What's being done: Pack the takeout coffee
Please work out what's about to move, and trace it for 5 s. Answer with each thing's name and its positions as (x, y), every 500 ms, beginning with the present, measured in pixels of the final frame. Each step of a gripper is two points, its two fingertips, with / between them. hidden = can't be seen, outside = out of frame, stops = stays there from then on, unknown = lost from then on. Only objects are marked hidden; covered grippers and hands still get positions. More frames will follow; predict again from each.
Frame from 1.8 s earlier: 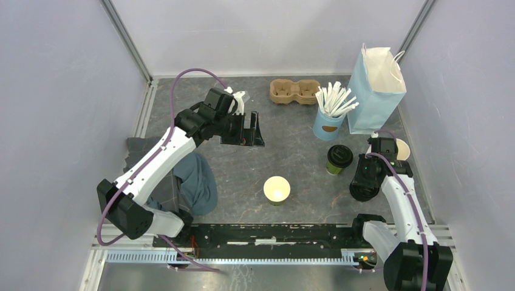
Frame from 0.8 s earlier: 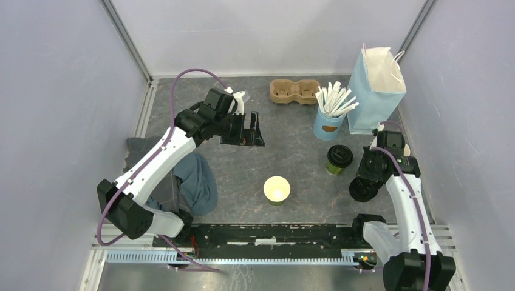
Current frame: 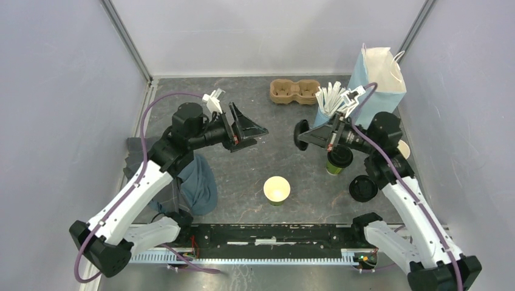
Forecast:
black cup lid: (302, 135) (276, 130) (274, 130) (271, 129) (269, 129) (268, 131) (261, 139) (268, 172) (275, 186) stops
robot's left gripper: (257, 140)/(267, 131) (261, 128)/(264, 116) (264, 127)/(265, 115) (266, 129)/(266, 116) (268, 131)/(268, 118) (268, 132)/(268, 122) (256, 133)/(264, 124) (262, 169)/(281, 173) (269, 178)/(287, 187) stops
robot's right gripper: (299, 136)/(299, 136) (277, 130)/(277, 130) (274, 128)/(274, 128) (273, 128)/(273, 128) (271, 130)/(271, 130) (270, 132)/(270, 132) (273, 129)/(282, 125) (313, 152)/(337, 148) (332, 149)/(358, 147) stops

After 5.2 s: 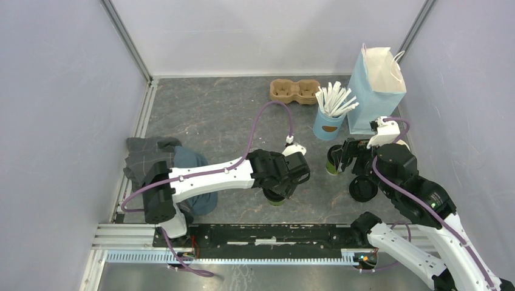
robot's left gripper: (270, 180)/(286, 190) (271, 180)/(288, 190) (270, 180)/(287, 189) (266, 179)/(287, 191) (249, 173)/(268, 176) (254, 186)/(264, 184) (257, 189)/(264, 187) (256, 192)/(264, 190) (258, 194)/(265, 192) (253, 192)/(264, 189) (254, 187)/(269, 183)
robot's right gripper: (333, 152)/(358, 150) (333, 153)/(358, 151) (332, 154)/(357, 152) (331, 155)/(355, 153) (300, 176)/(317, 171) (288, 183)/(296, 180) (285, 186)/(292, 183) stops

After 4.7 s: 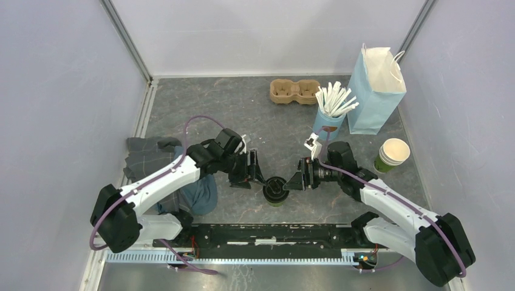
robot's left gripper: (251, 187)/(265, 184) (257, 193)/(268, 190) (261, 197)/(269, 194) (261, 199)/(268, 196) (253, 196)/(268, 192) (250, 183)/(265, 177) (253, 185)/(265, 180) (256, 184)/(265, 181) (257, 187)/(264, 183) (258, 186)/(264, 182) (252, 188)/(262, 183)
robot's right gripper: (284, 187)/(291, 184) (279, 185)/(286, 183) (283, 184)/(286, 183) (277, 184)/(280, 182) (274, 180)/(283, 176) (279, 183)/(289, 179) (280, 194)/(288, 190) (278, 196)/(283, 193) (278, 197)/(283, 195) (275, 198)/(281, 196) (274, 191)/(284, 185)

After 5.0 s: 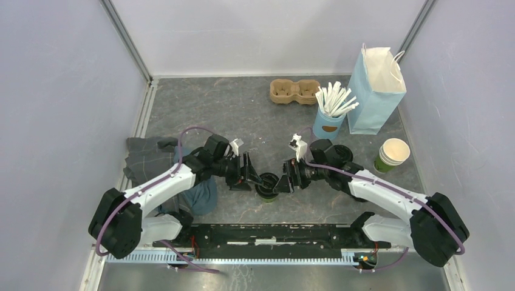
black cup lid: (268, 185) (268, 185) (268, 185) (269, 185) (269, 185) (280, 183) (296, 179) (310, 176) (320, 173) stops
green paper cup: (268, 187) (268, 187) (268, 187) (269, 187) (269, 187) (280, 185) (296, 182) (310, 179) (320, 176) stops
robot's left gripper: (252, 188)/(262, 183) (240, 168)/(258, 163) (216, 150)/(236, 144) (215, 152)/(235, 146) (214, 154)/(235, 148) (215, 154)/(236, 148) (217, 154)/(237, 149) (221, 154)/(241, 148) (222, 154)/(242, 148) stops
robot's right gripper: (274, 191)/(285, 185) (267, 176)/(282, 165) (256, 187)/(271, 171) (259, 188)/(274, 172) (260, 189)/(273, 174) (263, 186)/(275, 173) (311, 176)/(327, 170) (315, 178)/(332, 171) (315, 177)/(334, 168) (314, 137)/(338, 129) (306, 116)/(327, 109)

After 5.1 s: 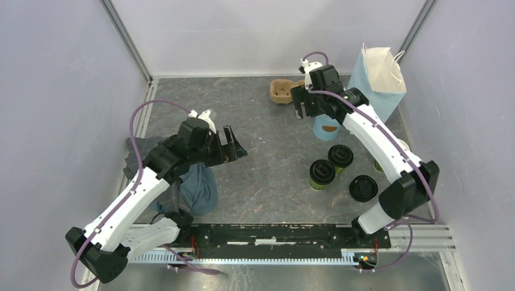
brown cardboard cup carrier: (295, 91) (295, 91) (295, 91) (295, 91) (295, 91) (294, 92) (291, 97) stops
brown cardboard cup carrier: (295, 92) (295, 92) (295, 92) (295, 92) (295, 92) (294, 93) (291, 99) stops
robot's right gripper: (297, 112)/(317, 106) (272, 94)/(289, 90) (264, 91)/(277, 88) (268, 89)/(272, 89) (267, 89)/(274, 89) (270, 92)/(272, 92) (270, 111)/(273, 109) stops

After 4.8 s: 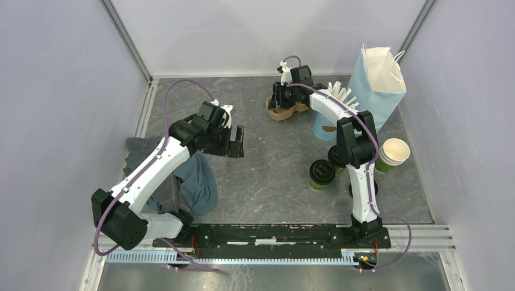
brown cardboard cup carrier: (291, 101) (291, 101) (291, 100) (291, 97) (292, 91) (289, 78) (265, 111) (259, 132) (260, 139) stops
robot's left gripper: (221, 152)/(242, 155) (221, 153)/(242, 155) (221, 153)/(242, 155) (221, 153)/(242, 156) (221, 153)/(242, 156) (221, 145)/(243, 147) (213, 114)/(231, 104) (237, 134)/(244, 122) (250, 133)/(255, 128) (248, 127)/(252, 123) (244, 129)/(250, 122)
robot's right gripper: (270, 107)/(275, 107) (271, 108)/(273, 107) (271, 106)/(273, 106) (273, 103)/(275, 103) (275, 100)/(276, 100) (273, 80)/(274, 80) (254, 145)/(254, 143) (258, 162)/(258, 160) (258, 167)/(258, 165) stops

